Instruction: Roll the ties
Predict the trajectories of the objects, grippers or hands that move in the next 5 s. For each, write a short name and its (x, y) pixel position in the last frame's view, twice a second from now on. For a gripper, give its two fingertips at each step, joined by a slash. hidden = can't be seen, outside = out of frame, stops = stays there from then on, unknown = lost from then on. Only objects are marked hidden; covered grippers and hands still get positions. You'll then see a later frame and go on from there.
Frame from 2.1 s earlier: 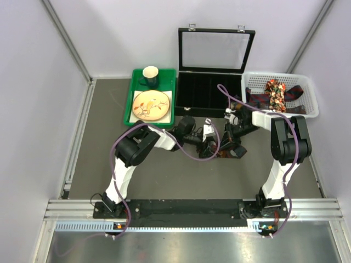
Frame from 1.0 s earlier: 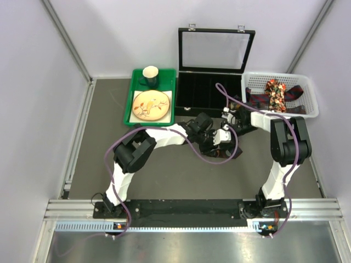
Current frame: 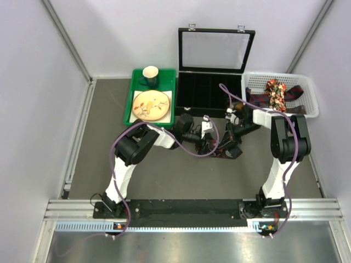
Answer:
dark red patterned tie: (223, 151) (222, 151) (220, 151) (218, 150) (216, 150) (218, 150) (218, 150) (216, 150) stops
robot's left gripper: (216, 143)/(216, 155) (214, 145)/(214, 152) (208, 146)/(209, 153) (207, 143)/(208, 155) (207, 141)/(207, 154) (216, 145)/(215, 156) (210, 147)/(211, 155) stops
robot's right gripper: (219, 149)/(219, 149) (220, 146)/(222, 147) (212, 146)/(216, 148) (213, 149)/(213, 149) (217, 150)/(217, 150) (218, 151)/(218, 151) (217, 148)/(221, 150) (219, 143)/(229, 148) (214, 143)/(222, 150) (214, 148)/(218, 153) (212, 144)/(217, 149)

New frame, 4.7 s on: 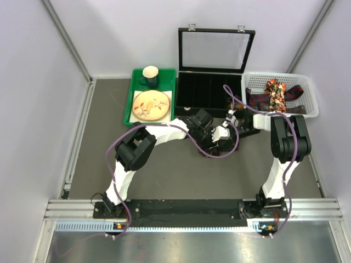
dark red patterned tie: (215, 150) (214, 149) (213, 149) (212, 148) (215, 137) (231, 89) (232, 90) (230, 94) (222, 99) (221, 100) (220, 101)
robot's left gripper: (209, 148)/(210, 155) (209, 148)/(210, 155) (209, 148)/(210, 155) (209, 144)/(212, 159) (194, 134)/(199, 149) (171, 124)/(177, 133) (170, 131)/(176, 136) (167, 129)/(173, 133) (166, 128)/(172, 131) stops
robot's right gripper: (212, 144)/(219, 151) (211, 145)/(217, 150) (212, 147)/(213, 148) (214, 147)/(214, 147) (218, 144)/(218, 144) (239, 88)/(239, 88) (234, 81)/(234, 81) (227, 89)/(227, 89) (224, 98)/(224, 98) (222, 98)/(222, 98) (220, 101)/(220, 101)

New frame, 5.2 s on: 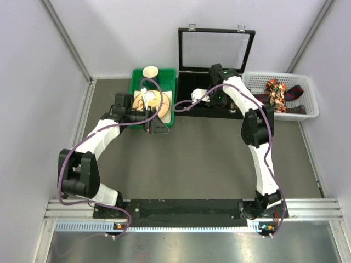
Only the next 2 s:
robot's left gripper: (166, 128)/(171, 131) (165, 128)/(170, 131) (159, 121)/(168, 125) (142, 93)/(157, 100) (142, 125)/(158, 128)
robot's right gripper: (218, 105)/(218, 105) (218, 108)/(217, 103) (222, 95)/(222, 83) (239, 81)/(255, 62) (232, 137)/(249, 131)

